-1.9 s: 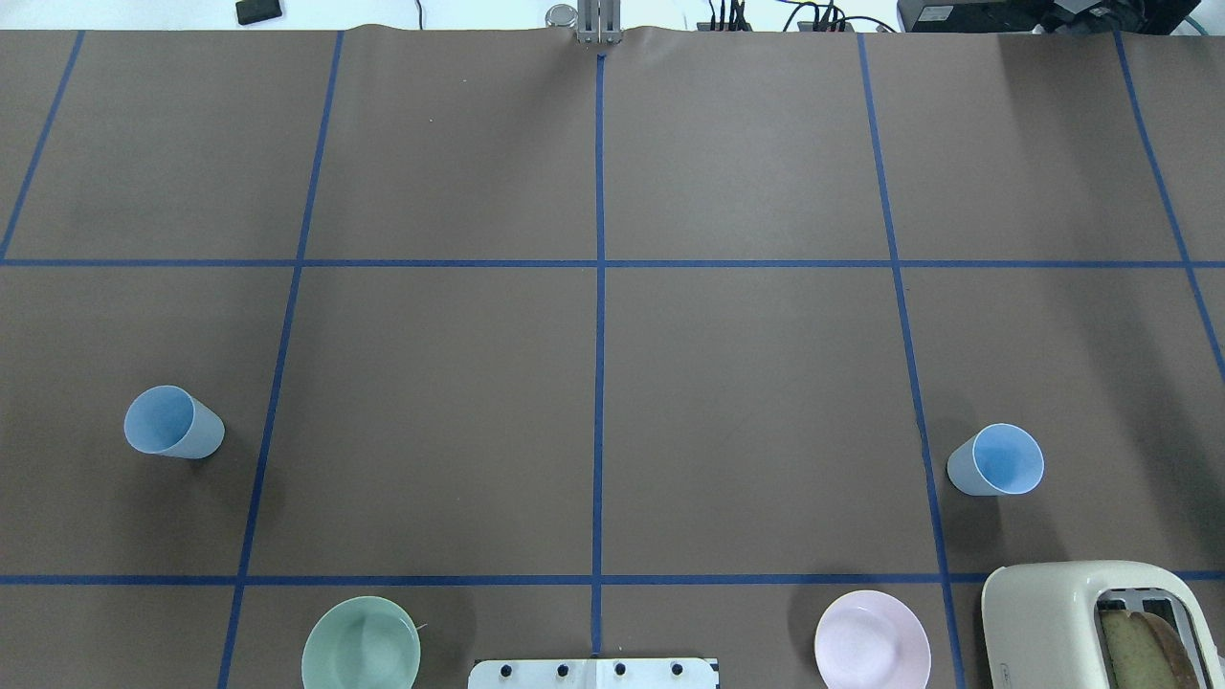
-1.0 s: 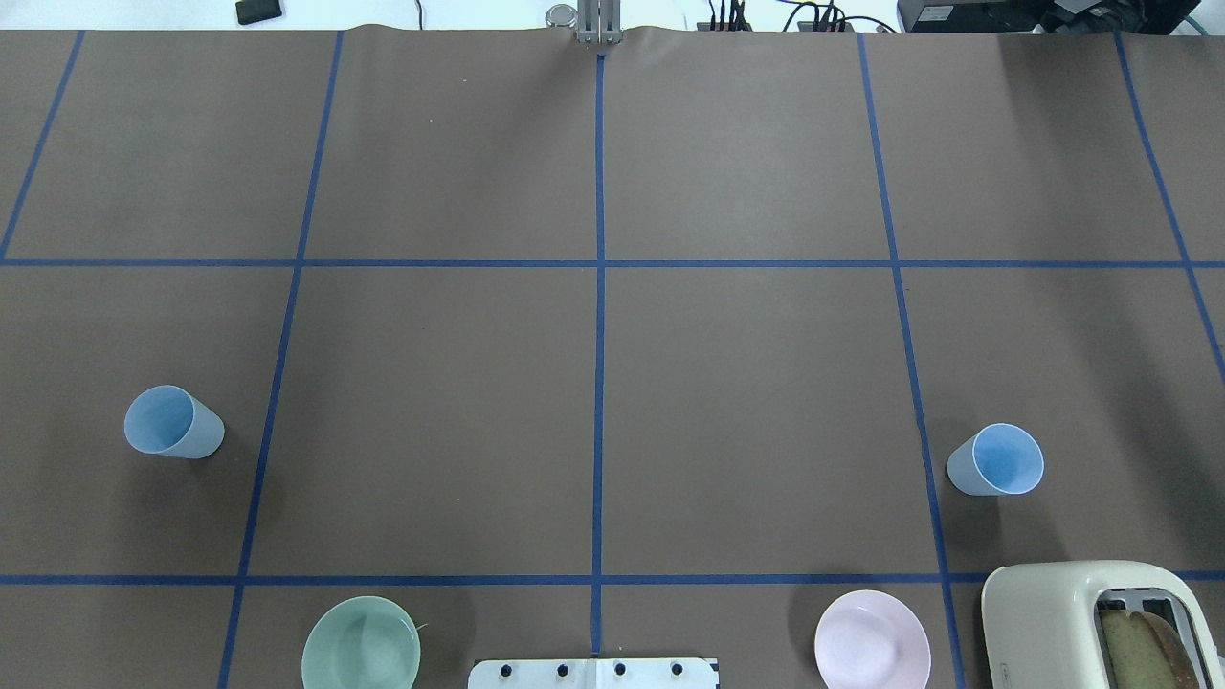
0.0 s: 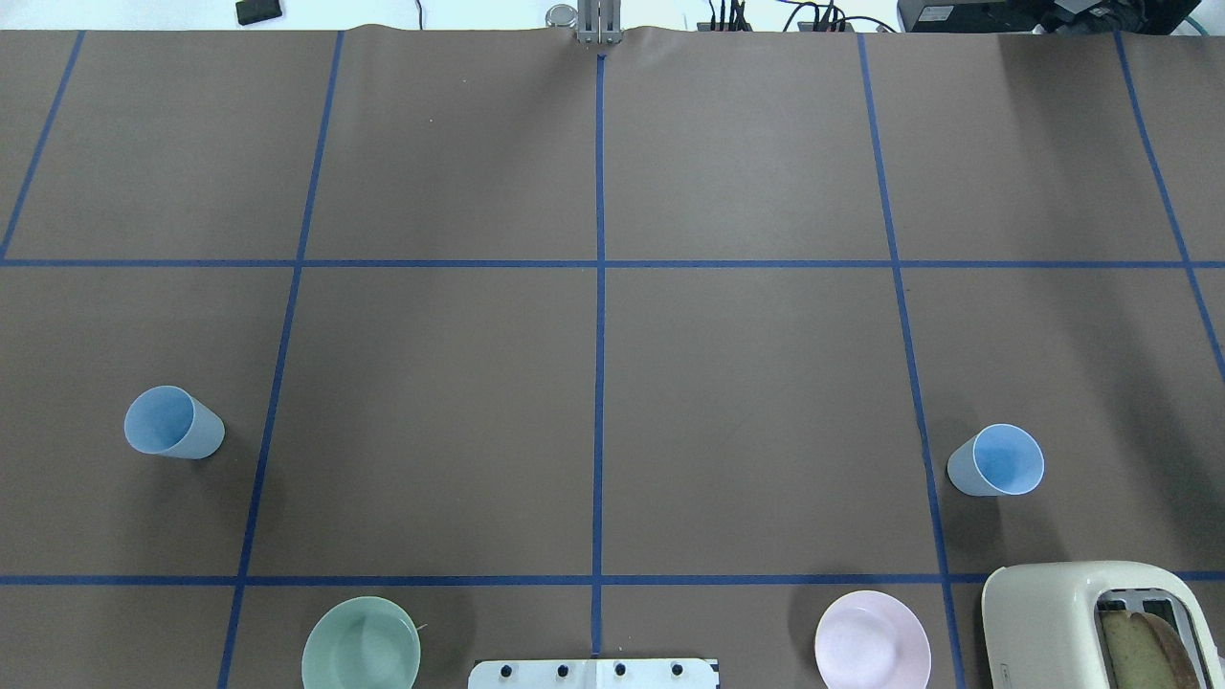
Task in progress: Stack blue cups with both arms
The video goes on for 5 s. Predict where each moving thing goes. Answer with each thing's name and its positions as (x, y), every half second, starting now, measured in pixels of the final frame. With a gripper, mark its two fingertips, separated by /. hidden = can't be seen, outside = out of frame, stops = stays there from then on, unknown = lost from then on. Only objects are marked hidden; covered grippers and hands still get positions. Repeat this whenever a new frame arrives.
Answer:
light blue cup: (172, 423) (172, 423) (172, 423) (172, 423) (172, 423) (172, 423) (173, 422) (180, 414) (211, 390) (263, 357) (362, 300)
robot's left gripper: outside outside/(64, 327) (34, 353)/(107, 350) (67, 374)/(136, 375) (92, 394)/(157, 398) (111, 404)/(155, 407) (129, 410)/(148, 411) (135, 409)/(143, 409) (151, 400)/(152, 400) (223, 350)/(225, 350) (316, 286)/(317, 286)
robot's right gripper: outside outside outside outside (1221, 247)/outside (1216, 248)/outside (1216, 248)/outside (1215, 248)/outside (1215, 248)/outside (1214, 248)/outside (1206, 241)/outside

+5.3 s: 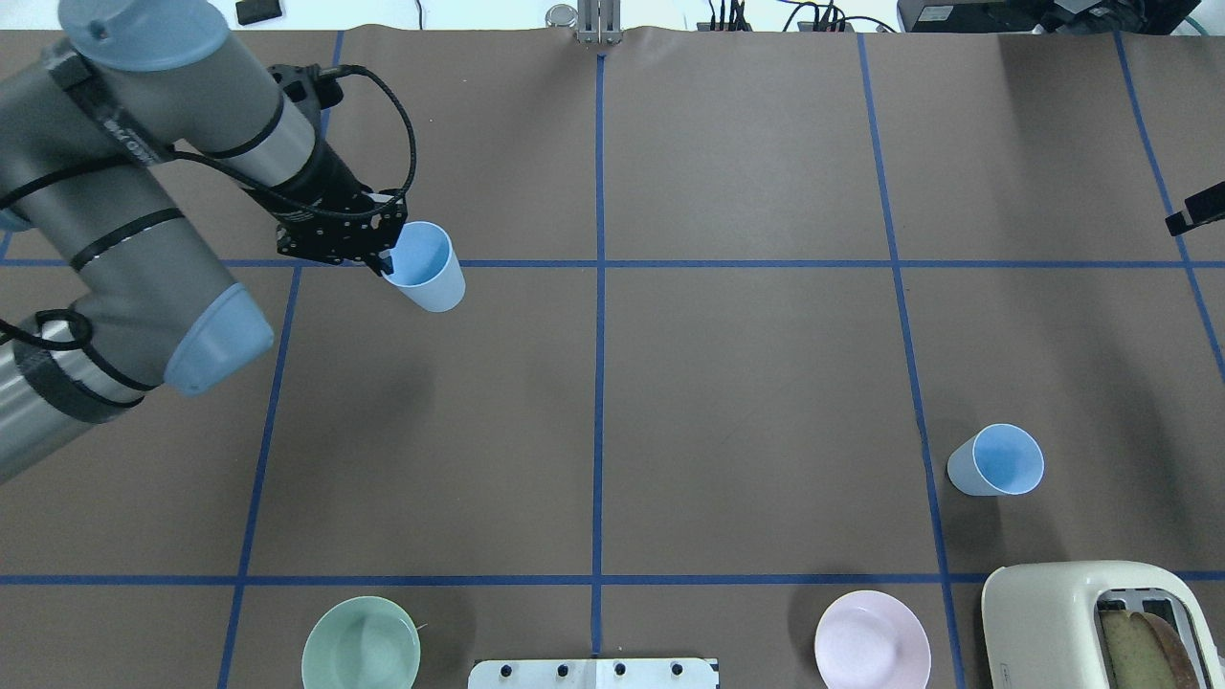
light blue cup: (423, 266) (528, 281) (585, 316) (594, 332) stops
robot's left gripper: (382, 266)/(384, 266) (497, 283)/(499, 282) (553, 317)/(554, 317) (563, 329)/(564, 328) (554, 330)/(574, 326) (518, 317)/(589, 302) (418, 271)/(496, 256) (300, 195)/(381, 191) (265, 179)/(345, 176) (259, 181)/(340, 178) (251, 181)/(331, 180)
robot's right gripper: (1174, 228)/outside (1115, 231)/(1175, 214) (1058, 254)/(1112, 230) (1042, 271)/(1094, 244) (1041, 274)/(1094, 247) (1041, 301)/(1092, 273) (1036, 369)/(1084, 334) (1024, 409)/(1069, 368) (1007, 436)/(1043, 396) (1006, 450)/(1039, 410) (1000, 460)/(1026, 425)

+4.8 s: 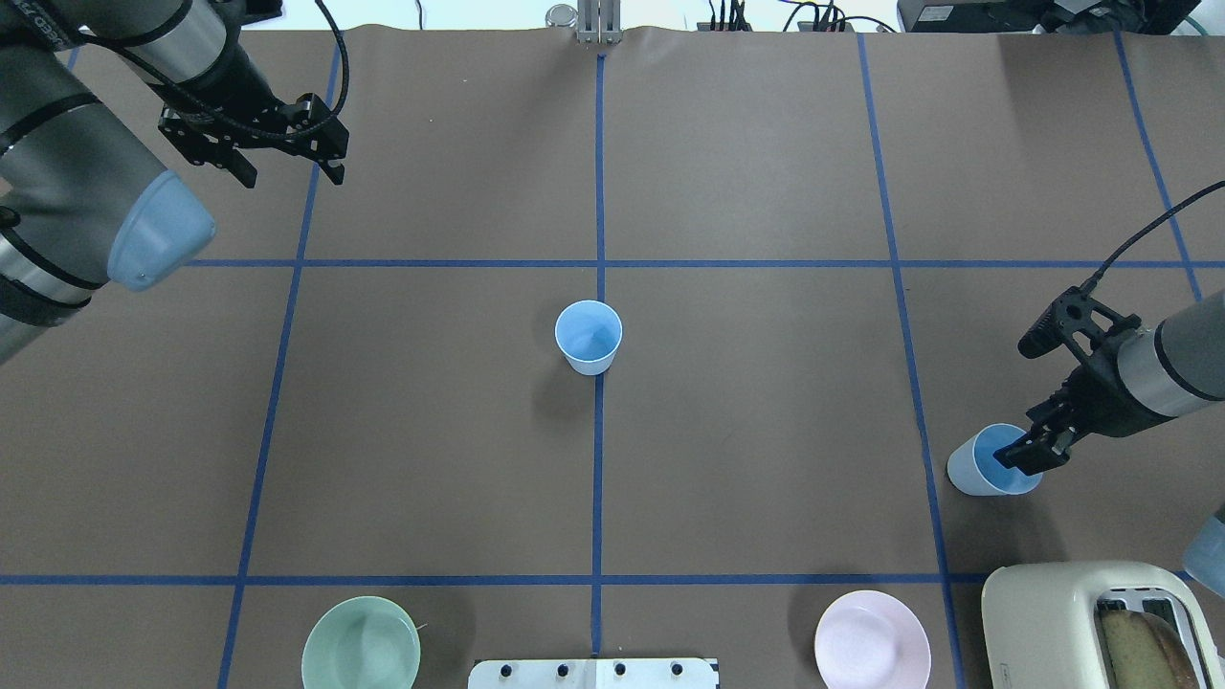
light blue cup: (997, 461) (995, 461) (996, 455) (980, 403) (917, 310) (803, 259) (684, 243) (619, 266) (594, 289) (590, 301) (589, 309)
robot's left gripper: (256, 179)/(337, 177) (248, 182)/(328, 182) (248, 182)/(328, 182) (247, 182)/(327, 182) (242, 186)/(322, 186) (230, 192)/(310, 193) (217, 195)/(297, 199) stops
robot's right gripper: (1001, 458)/(1031, 420) (1003, 455)/(1021, 432) (1015, 438)/(1016, 436) (1007, 392)/(1008, 391) (944, 294)/(946, 293) (834, 249)/(836, 249) (721, 240)/(724, 240) (650, 260)/(652, 260) (626, 283)/(628, 283) (621, 293)/(623, 293) (622, 300)/(624, 300)

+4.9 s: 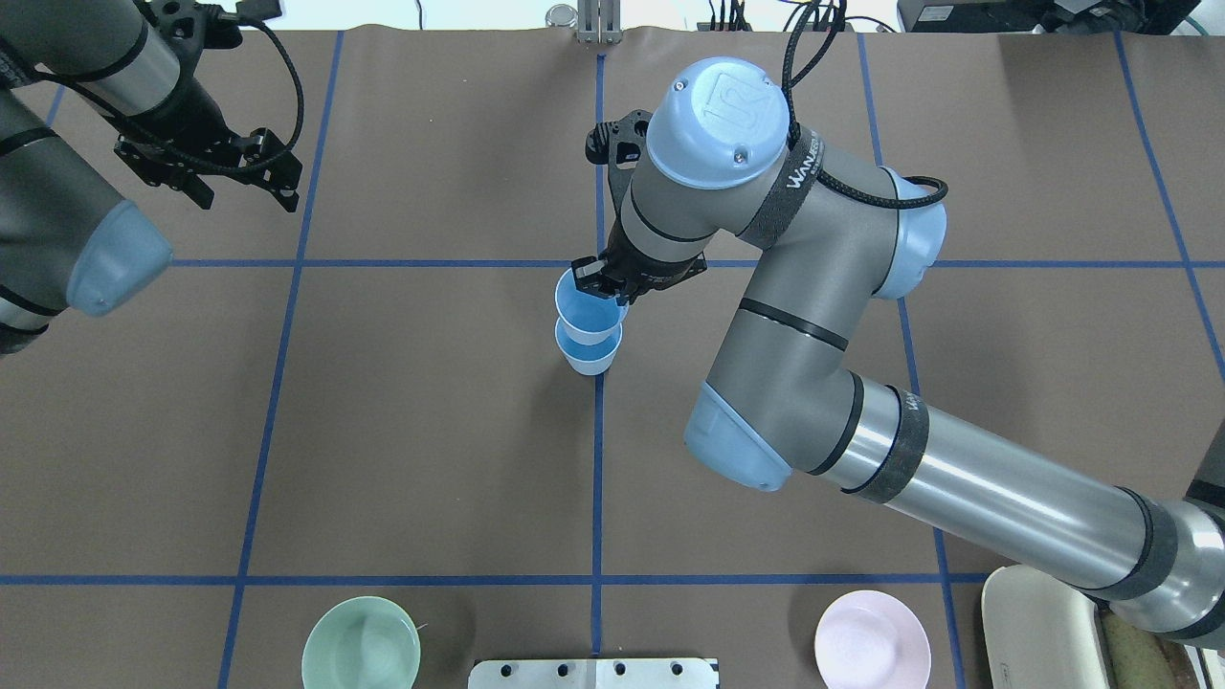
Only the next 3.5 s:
light blue cup: (590, 306) (588, 321) stops
robot's left gripper: (212, 200)/(291, 204) (211, 200)/(290, 204) (206, 196)/(285, 199) (163, 167)/(243, 173) (51, 126)/(132, 140) outside outside outside
robot's right gripper: (622, 298)/(624, 298) (604, 307)/(637, 302) (585, 295)/(663, 284) (668, 201)/(748, 197) (830, 115)/(911, 109) (1005, 113)/(1086, 102) (1201, 156)/outside outside

